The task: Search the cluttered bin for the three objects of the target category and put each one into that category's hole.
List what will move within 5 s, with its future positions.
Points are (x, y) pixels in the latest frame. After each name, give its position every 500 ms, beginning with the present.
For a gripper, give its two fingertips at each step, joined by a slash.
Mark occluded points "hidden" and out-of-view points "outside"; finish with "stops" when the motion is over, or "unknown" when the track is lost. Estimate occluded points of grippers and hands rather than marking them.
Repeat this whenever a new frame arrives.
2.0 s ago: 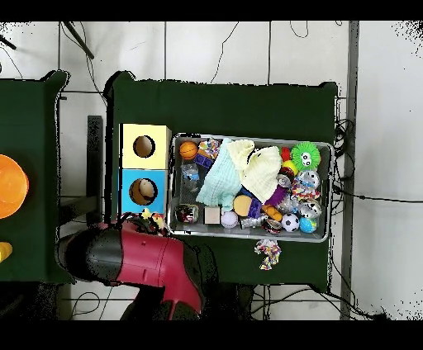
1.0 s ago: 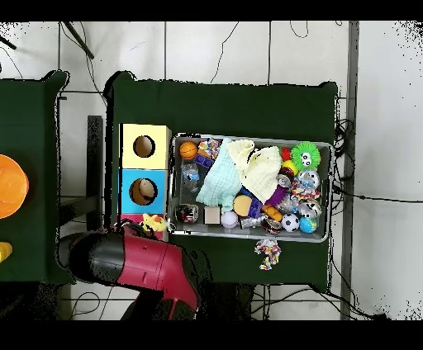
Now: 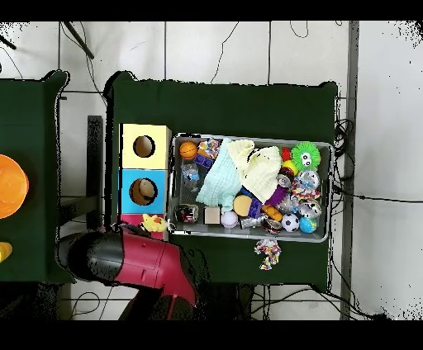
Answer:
yellow plush duck: (154, 223) hidden hidden hidden (193, 215) (199, 211) stops
gripper: (140, 229)/(153, 236) (156, 227)/(168, 236) (173, 213)/(184, 222) (172, 208)/(183, 216) (172, 220)/(172, 220) (172, 220)/(172, 220) (174, 223)/(185, 230) (201, 209)/(213, 215) (211, 193)/(223, 197) (210, 194)/(222, 198) (202, 200)/(214, 204)

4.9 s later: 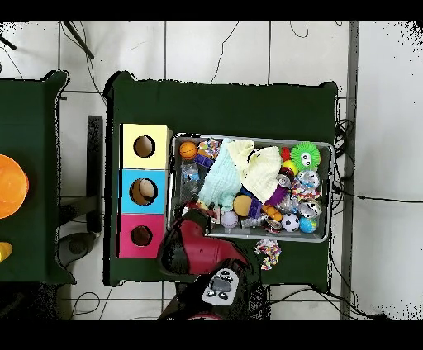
dark crushed can: (185, 213) (185, 213) (185, 213) (185, 213) (185, 213) (184, 212) (188, 204) stops
gripper: (203, 200)/(215, 204) (197, 208)/(209, 212) (196, 212)/(207, 217) (200, 213)/(204, 215) (203, 216)/(203, 216) (198, 228)/(198, 228) (186, 238)/(186, 238) (177, 230)/(177, 230) (154, 230)/(154, 230) (136, 243)/(136, 243) (136, 260)/(136, 260)

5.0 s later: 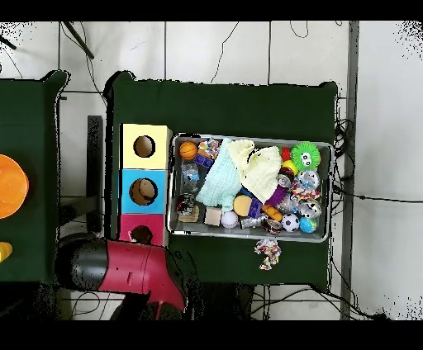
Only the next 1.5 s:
gripper: (134, 256)/(134, 256) (141, 265)/(141, 265) (149, 252)/(149, 252) (146, 244)/(146, 244)

